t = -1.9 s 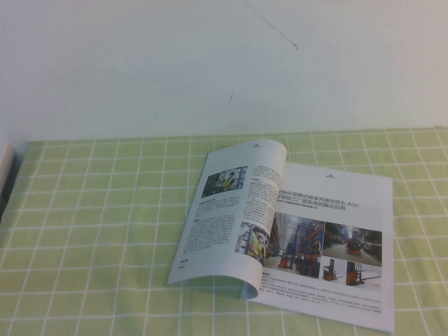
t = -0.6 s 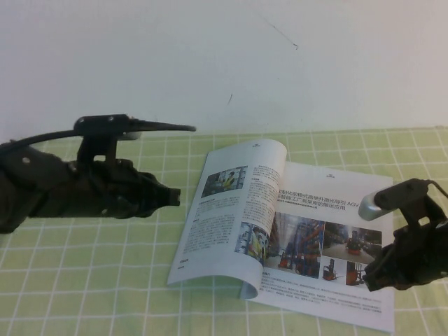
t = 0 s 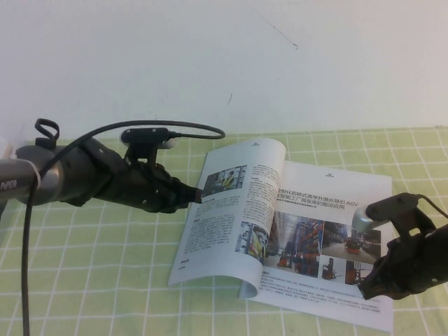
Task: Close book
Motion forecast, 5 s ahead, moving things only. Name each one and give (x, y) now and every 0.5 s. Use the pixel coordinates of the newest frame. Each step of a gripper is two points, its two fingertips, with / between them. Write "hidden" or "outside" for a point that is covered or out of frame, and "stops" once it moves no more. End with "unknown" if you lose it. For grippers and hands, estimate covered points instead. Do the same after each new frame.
magazine: (283, 233) (313, 236) (316, 237) (320, 239) stops
left gripper: (202, 192)/(201, 200) (255, 222)/(253, 230) (193, 173)/(195, 194) (130, 123)/(137, 159) (71, 99)/(82, 154) (26, 176)/(39, 269) (18, 191)/(32, 291) outside outside outside outside

